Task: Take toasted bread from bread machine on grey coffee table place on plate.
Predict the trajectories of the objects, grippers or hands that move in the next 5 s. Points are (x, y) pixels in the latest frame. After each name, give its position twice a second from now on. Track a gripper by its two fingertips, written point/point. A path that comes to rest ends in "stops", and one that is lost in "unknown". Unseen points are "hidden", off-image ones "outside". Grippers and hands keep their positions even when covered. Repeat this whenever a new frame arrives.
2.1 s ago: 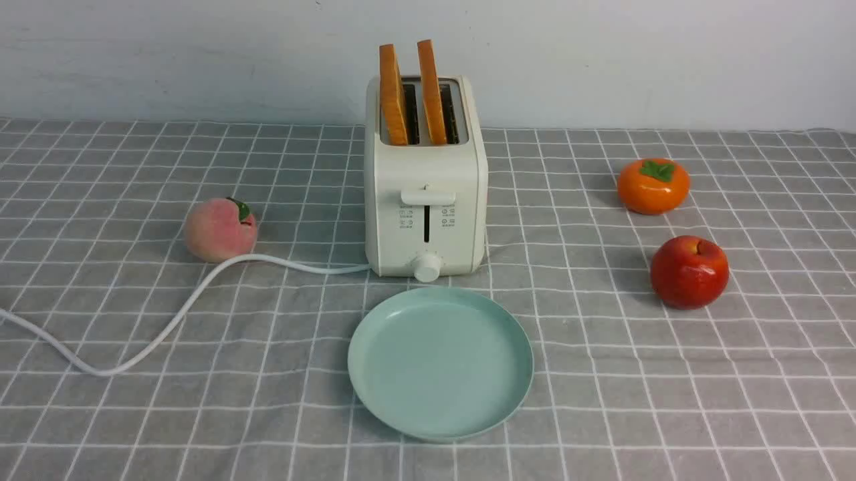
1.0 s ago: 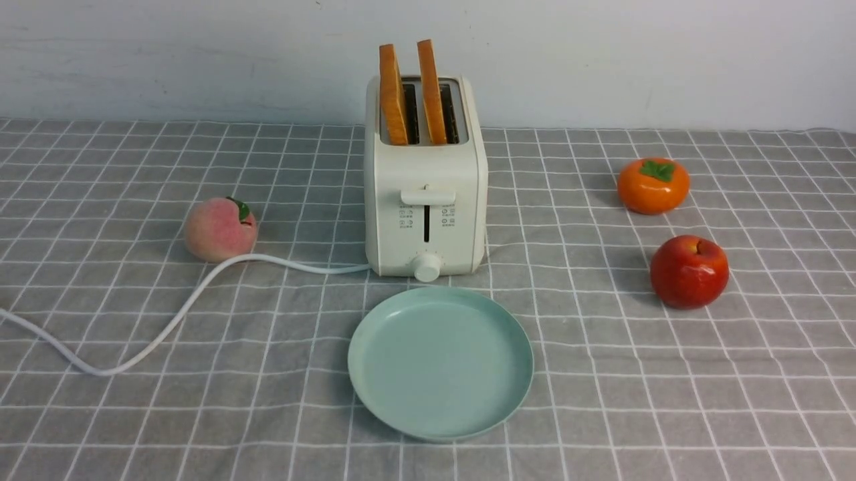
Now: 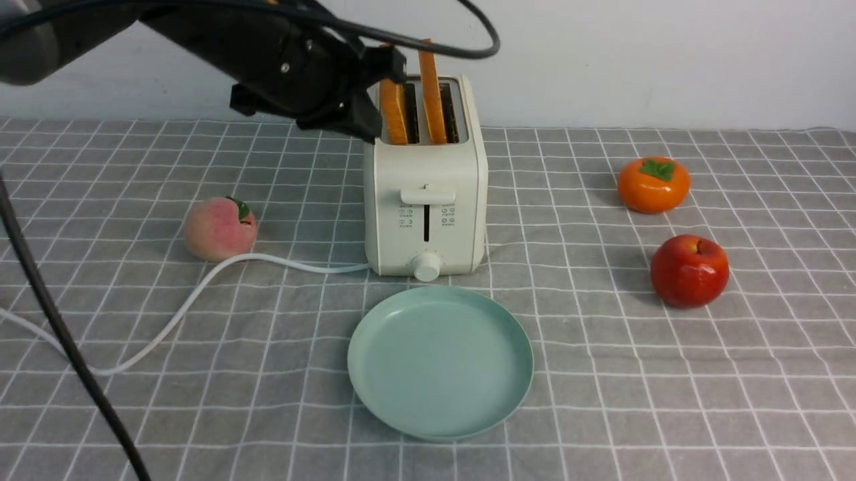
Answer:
toast slice: (393, 99) (393, 99) (393, 81) (404, 111) (446, 299) (453, 332) (448, 348) (441, 361) stops
toast slice: (432, 96) (432, 96) (440, 95) (432, 96) (432, 96) (432, 96) (432, 96) (432, 96) (432, 96) (443, 94) (508, 7)
robot's left gripper: (377, 124)/(377, 124) (373, 87)/(413, 79) (389, 85)/(398, 83) (332, 57)/(345, 54) (437, 299)/(447, 295) (426, 334)/(441, 330) (366, 367)/(407, 369) (180, 365)/(180, 365) (107, 473)/(107, 473) outside outside
robot's right gripper: outside outside outside outside outside outside outside (764, 174)/(777, 175) (460, 94)/(509, 88) (430, 115)/(455, 112) outside

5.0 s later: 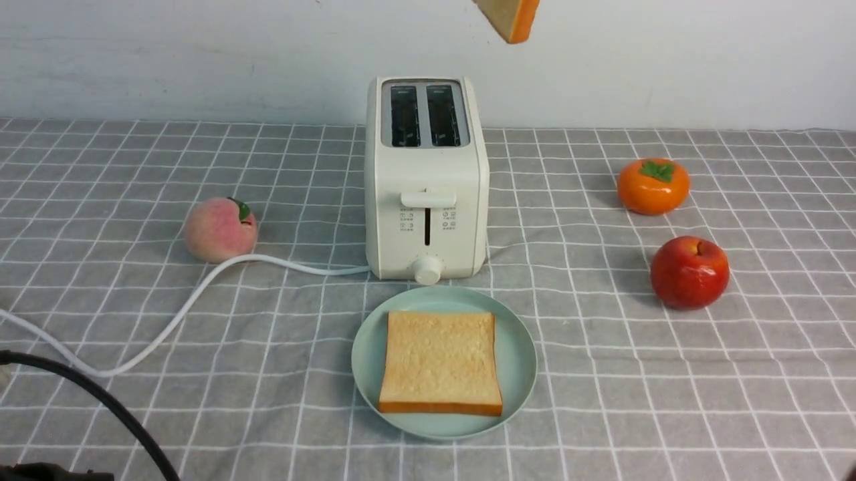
toast slice: (508, 7) (484, 347) (443, 336) (449, 359) (452, 365) stops
robot's left gripper: outside outside outside outside (112, 456)/(112, 456) (139, 399)/(139, 399) (140, 397)/(141, 397) (23, 459)/(25, 459) outside stops
robot's right gripper: outside (519, 331)/(531, 329) (464, 322)/(474, 326) (567, 322)/(618, 325) outside outside outside outside outside outside outside

